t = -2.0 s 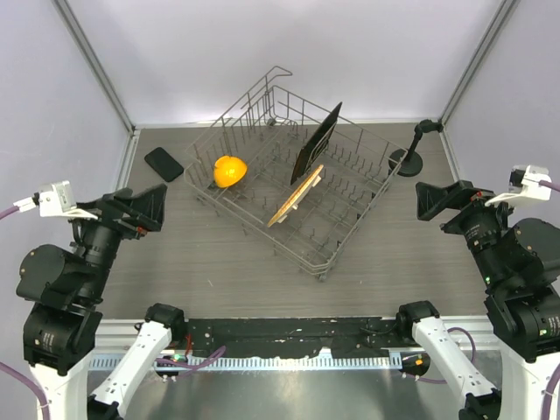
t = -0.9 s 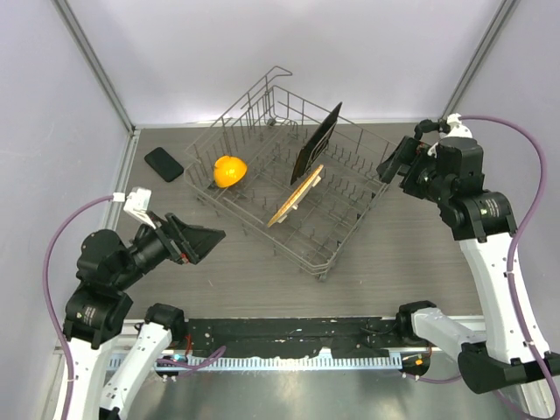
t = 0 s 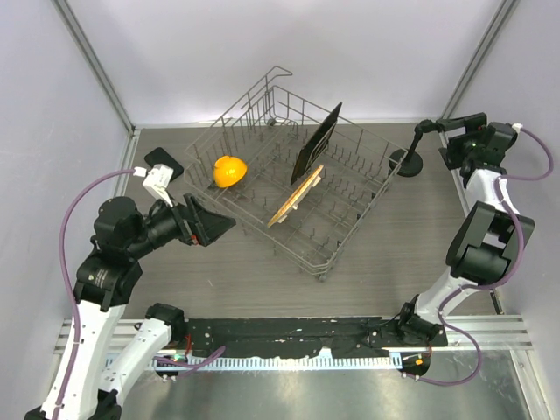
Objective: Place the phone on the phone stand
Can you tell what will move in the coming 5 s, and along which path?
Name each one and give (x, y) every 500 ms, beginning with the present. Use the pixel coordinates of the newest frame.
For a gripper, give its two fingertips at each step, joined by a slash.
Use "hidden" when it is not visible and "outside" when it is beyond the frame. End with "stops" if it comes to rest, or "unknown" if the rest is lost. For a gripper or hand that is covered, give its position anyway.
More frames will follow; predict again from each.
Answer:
black phone stand: (412, 150) (412, 150) (413, 151) (424, 151) hidden (322, 94) (235, 200) (224, 272) (228, 274) (223, 269) (222, 269)
robot's left gripper: (215, 215)/(234, 220) (213, 217)/(233, 222) (211, 221)/(232, 226) (210, 221)/(231, 227) (204, 219)/(226, 223) (180, 207)/(208, 210) (131, 202)/(164, 190) (95, 222)/(129, 200) (104, 220)/(138, 201) (110, 220)/(145, 203) (114, 222)/(150, 207)
robot's right gripper: (438, 121)/(441, 147) (426, 115)/(424, 136) (424, 116)/(423, 127) (429, 112)/(430, 123) (362, 68)/(376, 69) (317, 91)/(324, 87) (226, 172)/(229, 178) (202, 241)/(213, 245) (204, 243)/(215, 247) (207, 240)/(216, 246) (206, 244)/(225, 252)

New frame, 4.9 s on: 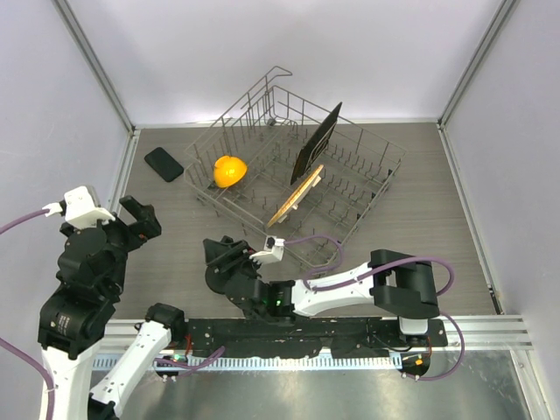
black phone: (164, 164) (164, 164) (164, 164) (164, 164) (164, 164) (164, 164) (164, 164) (164, 164) (164, 164) (163, 165) (162, 177)
robot's left gripper: (114, 222)/(150, 206) (115, 223)/(151, 209) (136, 218)/(171, 208) (162, 224)/(194, 215) (149, 220)/(176, 197) (135, 199)/(145, 172) (147, 165)/(160, 142) (151, 169)/(168, 151) (158, 177)/(176, 161) (158, 180)/(176, 164) (159, 182)/(175, 168)
robot's right gripper: (207, 241)/(221, 249) (209, 253)/(230, 257) (210, 262)/(230, 254) (228, 272)/(248, 250) (311, 247)/(336, 233) (323, 246)/(351, 232) (343, 246)/(369, 231) (351, 241)/(378, 227) (357, 240)/(384, 226) (357, 241)/(384, 227) (351, 242)/(378, 228)

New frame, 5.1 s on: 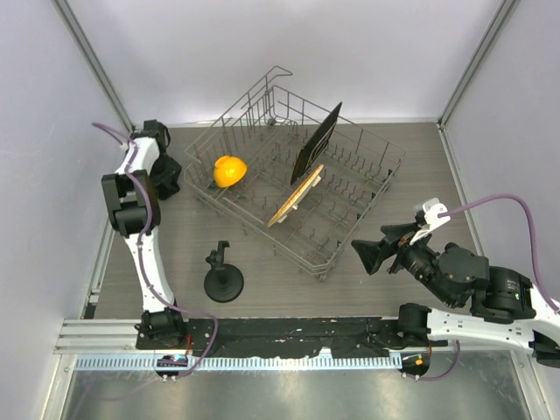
black phone: (162, 181) (164, 200) (164, 200) (157, 195) (145, 185) (140, 167) (210, 126) (295, 165) (301, 162) (306, 161) (312, 167)
robot's left gripper: (159, 196)/(175, 181) (158, 212)/(176, 195) (157, 211)/(176, 194) (160, 207)/(171, 195) (146, 205)/(158, 191) (130, 176)/(143, 156) (212, 137)/(227, 134) (291, 175)/(310, 179) (294, 173)/(313, 174) (300, 173)/(318, 174) (300, 174)/(317, 174)
robot's right gripper: (352, 242)/(379, 228) (357, 242)/(383, 228) (358, 240)/(385, 227) (358, 240)/(384, 227) (350, 237)/(381, 224) (342, 239)/(373, 225) (315, 244)/(345, 224) (293, 210)/(325, 196) (311, 197)/(335, 189) (311, 189)/(323, 185) (308, 183)/(312, 181)

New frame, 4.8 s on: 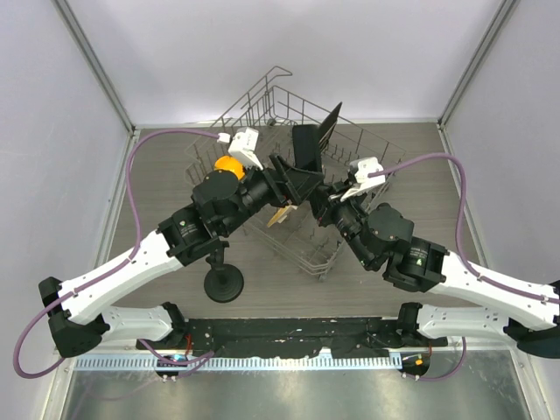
black phone: (308, 162) (320, 177) (314, 205) (306, 219) (300, 220) (294, 217) (284, 212) (232, 204) (177, 225) (173, 235) (174, 238)
robot's left gripper: (301, 174)/(318, 174) (286, 169)/(305, 173) (299, 182)/(303, 194) (302, 202)/(300, 208) (302, 205)/(300, 211) (301, 204)/(297, 213) (295, 198)/(295, 201) (208, 178)/(210, 179) (169, 206)/(172, 207) (176, 218)/(179, 219) (178, 219)/(181, 221)
robot's right gripper: (309, 184)/(312, 183) (318, 192)/(321, 191) (319, 227)/(321, 224) (309, 242)/(310, 238) (304, 240)/(305, 237) (299, 236)/(300, 232) (294, 235)/(295, 230) (273, 242)/(289, 217) (235, 255)/(239, 239) (229, 251)/(231, 238) (226, 249)/(228, 240)

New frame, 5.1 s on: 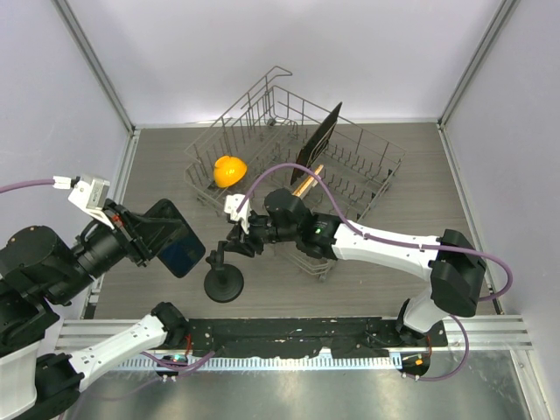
black phone: (174, 238) (175, 239) (175, 240) (174, 243) (198, 245) (212, 248) (209, 254) (205, 256) stops
black phone stand: (223, 273) (223, 273) (222, 272) (221, 274) (242, 259) (243, 262) (240, 268) stops
robot's left gripper: (178, 220)/(181, 221) (180, 222)/(182, 223) (180, 222)/(183, 223) (178, 225)/(181, 226) (202, 227)/(205, 228) (223, 234)/(226, 236) (214, 238)/(216, 240) stops
robot's right gripper: (226, 249)/(227, 240) (225, 245)/(225, 241) (223, 248)/(225, 241) (220, 245)/(220, 244) (249, 233)/(250, 233) (257, 234)/(258, 233) (253, 243)/(255, 242) (246, 254)/(262, 246) (254, 249)/(265, 241) (247, 251)/(256, 242) (248, 248)/(256, 240)

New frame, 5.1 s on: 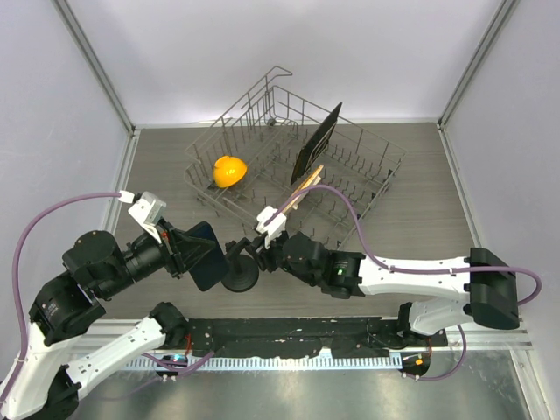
black phone: (204, 256) (206, 258) (243, 269) (253, 264) (253, 260) (253, 259) (246, 259) (224, 258) (206, 244) (198, 235) (194, 238)
black phone stand: (239, 267) (239, 268) (240, 268) (240, 275) (240, 276) (240, 277) (240, 279) (231, 278) (217, 273) (201, 254) (199, 255)
robot's left gripper: (212, 241)/(214, 242) (213, 242)/(216, 243) (256, 261)/(256, 265) (273, 262)/(273, 266) (276, 256)/(276, 260) (275, 253)/(275, 257) (272, 249)/(272, 253) (223, 243)/(225, 245) (213, 234)/(216, 237) (198, 221)/(202, 223) (197, 227)/(201, 229)
robot's right gripper: (247, 248)/(255, 240) (250, 243)/(250, 243) (249, 239)/(249, 238) (246, 245)/(246, 244) (247, 245)/(247, 244) (247, 245)/(248, 245) (248, 244)/(248, 243) (239, 254)/(239, 253) (228, 248)/(229, 248) (201, 299)/(201, 299) (243, 259)/(250, 250)

